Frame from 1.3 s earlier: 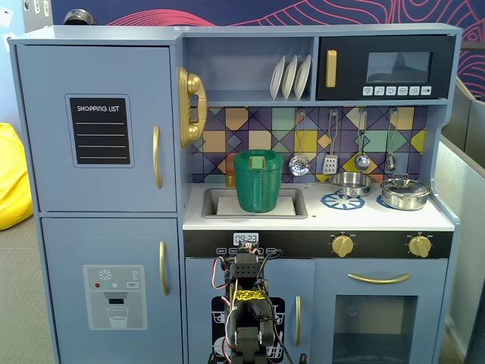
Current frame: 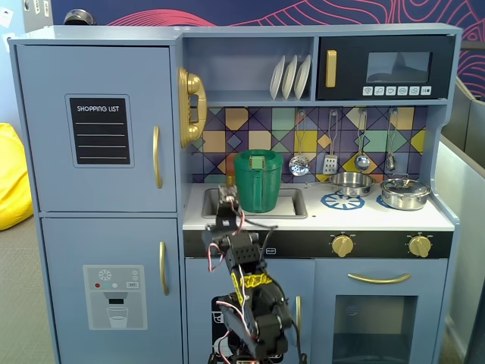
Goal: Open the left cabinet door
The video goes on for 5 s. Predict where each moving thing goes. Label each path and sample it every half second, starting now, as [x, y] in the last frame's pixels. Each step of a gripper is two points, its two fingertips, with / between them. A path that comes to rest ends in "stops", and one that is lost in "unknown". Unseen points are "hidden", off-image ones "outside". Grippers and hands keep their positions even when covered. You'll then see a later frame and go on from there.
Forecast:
blue cabinet door with shopping list: [99, 127] [99, 127] [99, 127] [98, 130] [94, 134] [92, 135] [91, 136] [84, 139] [75, 142] [68, 144] [68, 144]
gripper: [219, 236]/[217, 236] [193, 179]/[185, 180] [175, 165]/[163, 167] [157, 162]/[145, 166] [130, 171]/[119, 177] [138, 168]/[128, 175] [173, 145]/[163, 149] [171, 142]/[160, 146] [122, 160]/[113, 166] [177, 174]/[168, 176] [248, 271]/[241, 270]

